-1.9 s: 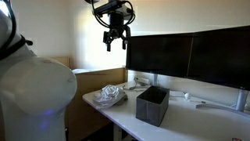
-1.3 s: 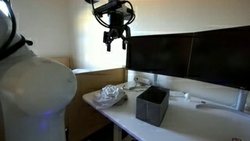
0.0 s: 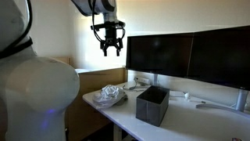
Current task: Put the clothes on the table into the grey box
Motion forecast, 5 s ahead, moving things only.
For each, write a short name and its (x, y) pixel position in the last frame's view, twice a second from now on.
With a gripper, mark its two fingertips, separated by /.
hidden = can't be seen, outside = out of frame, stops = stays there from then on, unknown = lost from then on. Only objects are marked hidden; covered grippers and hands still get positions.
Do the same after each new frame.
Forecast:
white cloth: (109, 96) (109, 96) (109, 96) (109, 96) (109, 96) (109, 96) (109, 97) (108, 98) (108, 98) (107, 97) (108, 91)
gripper: (118, 56)/(107, 56) (115, 60)/(103, 60) (114, 60)/(103, 60) (111, 68)/(101, 68) (111, 77)/(100, 77) (114, 83)/(103, 84) (114, 91)/(104, 91) (112, 95)/(104, 95) (109, 94)/(106, 94) (108, 93)/(105, 93) (110, 78)/(107, 78)

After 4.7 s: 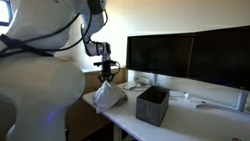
white cloth: (107, 96) (109, 86) (115, 75) (126, 63) (141, 56) (153, 57) (155, 68) (150, 83) (148, 94) (149, 98) (149, 100)
gripper: (109, 87)/(106, 87) (112, 71)/(109, 71) (118, 59)/(115, 59) (128, 44)/(125, 45) (144, 36)/(141, 37) (156, 35)/(153, 36) (158, 48)/(155, 49) (153, 67)/(150, 67) (152, 83)/(148, 83) (154, 88)/(151, 88) (160, 93)/(157, 93)

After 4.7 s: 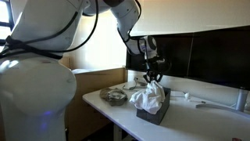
gripper: (156, 89)/(153, 89) (161, 97)/(158, 97) (156, 100)/(152, 100) (162, 90)/(152, 92) (160, 72)/(148, 75) (133, 68)/(122, 69) (117, 74)/(106, 75) (114, 80)/(103, 81) (115, 83)/(105, 84) (119, 91)/(109, 93) (118, 96)/(110, 97)

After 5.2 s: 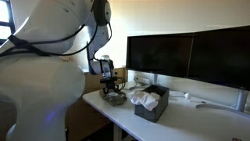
khaki cloth: (113, 97) (110, 97) (108, 96) (120, 85) (133, 75) (144, 69) (147, 81) (151, 91) (151, 94) stops
gripper: (116, 96)/(111, 97) (111, 96)/(109, 97) (108, 91)/(106, 91) (114, 73)/(112, 74) (131, 60)/(129, 61) (147, 63)/(144, 63) (154, 73)/(151, 73) (151, 92)/(149, 92) (153, 103)/(150, 103) (153, 106)/(151, 106) (157, 104)/(149, 103)

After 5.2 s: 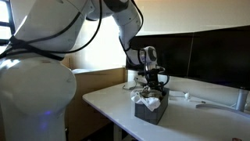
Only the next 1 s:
gripper: (159, 98)/(150, 98) (165, 82)/(153, 84) (158, 69)/(146, 71)

